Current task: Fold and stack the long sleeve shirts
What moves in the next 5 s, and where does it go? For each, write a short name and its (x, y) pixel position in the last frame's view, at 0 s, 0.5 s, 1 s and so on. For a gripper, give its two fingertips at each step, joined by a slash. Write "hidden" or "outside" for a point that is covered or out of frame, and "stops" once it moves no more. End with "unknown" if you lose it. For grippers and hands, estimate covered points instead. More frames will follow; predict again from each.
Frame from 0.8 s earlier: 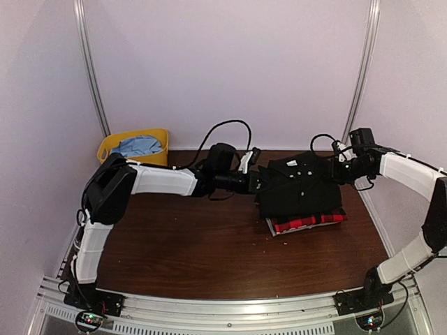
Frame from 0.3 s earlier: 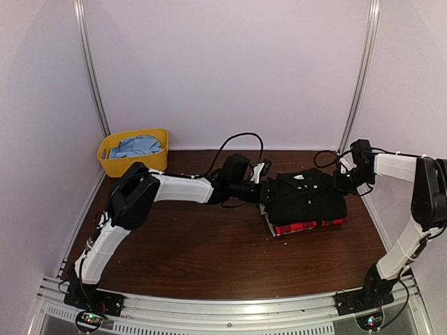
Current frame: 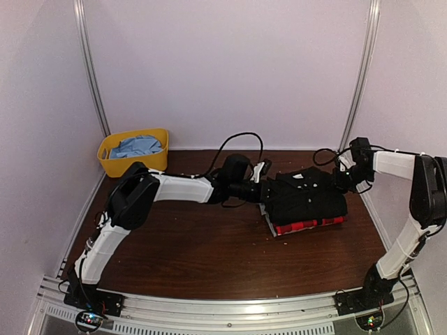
left gripper: (280, 193)/(280, 195) (286, 184)/(286, 187) (282, 193)/(282, 197) (278, 198)/(277, 202) (273, 197)/(273, 200) (260, 201)/(259, 204) (240, 196)/(239, 199) (196, 177)/(193, 187) (148, 158)/(145, 175) (135, 157)/(131, 178) (136, 159)/(130, 181)
right gripper: (330, 181)/(330, 185) (332, 174)/(332, 177) (330, 178)/(330, 182) (338, 179)/(336, 183) (342, 169)/(342, 173) (324, 177)/(325, 183) (318, 185)/(320, 192) (323, 169)/(328, 179) (334, 152)/(341, 167) (341, 149)/(348, 167) (342, 149)/(349, 169)

